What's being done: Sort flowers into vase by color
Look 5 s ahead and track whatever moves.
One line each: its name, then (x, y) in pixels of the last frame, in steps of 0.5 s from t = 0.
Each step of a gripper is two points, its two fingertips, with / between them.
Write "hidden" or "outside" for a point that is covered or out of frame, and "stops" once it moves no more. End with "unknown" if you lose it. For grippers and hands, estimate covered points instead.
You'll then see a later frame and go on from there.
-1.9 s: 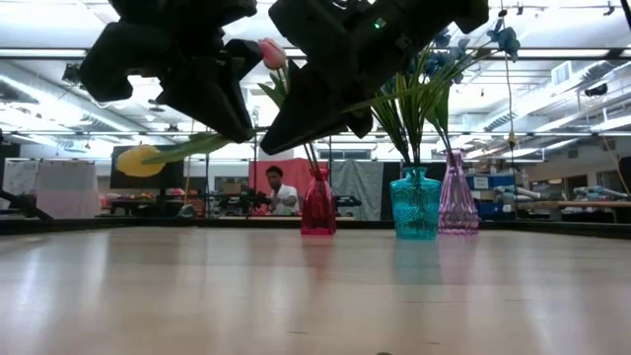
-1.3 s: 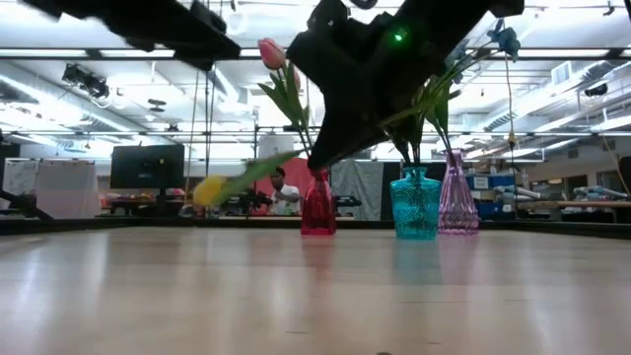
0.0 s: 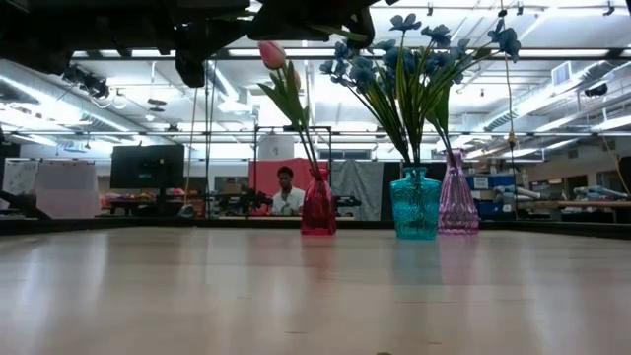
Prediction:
yellow tulip: (242, 15) (245, 38) (248, 62) (254, 74) (264, 54) hidden (471, 6) (485, 16) (476, 21) (458, 45) (451, 84)
robot's left gripper: (254, 24)/(251, 5) (253, 18)/(252, 17) (266, 60)/(266, 60) (261, 68)/(261, 68) (256, 41)/(248, 28) (248, 30)/(236, 16) (245, 45)/(237, 34) (240, 33)/(231, 21) (240, 29)/(234, 18) stops
robot's right gripper: (251, 34)/(254, 34) (243, 48)/(259, 55) (231, 78)/(254, 91) (247, 91)/(251, 93) (294, 47)/(295, 47) outside outside (481, 6)/(482, 6) (469, 33)/(469, 34) (454, 52)/(455, 52) (451, 79)/(451, 79)

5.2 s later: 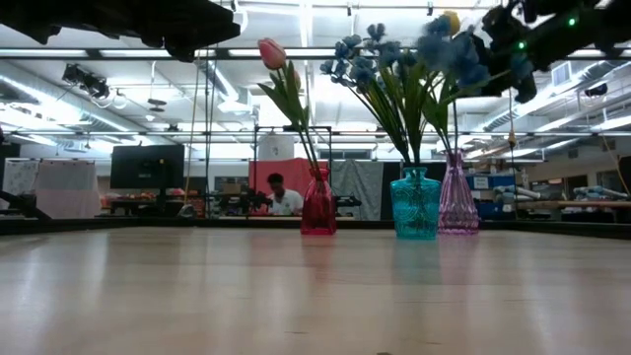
yellow tulip: (449, 101) (444, 109) (439, 117) stops
robot's left gripper: (239, 28)/(233, 17) (239, 30)/(233, 21) (225, 25)/(218, 14) (186, 19)/(176, 4) (165, 30)/(156, 16) (157, 41)/(150, 29) (158, 56)/(145, 43) stops
robot's right gripper: (451, 94)/(451, 94) (440, 113)/(444, 115) (449, 119)/(458, 123) (480, 91)/(487, 99) (498, 86)/(502, 97) (490, 73)/(493, 84) (480, 99)/(481, 113) stops

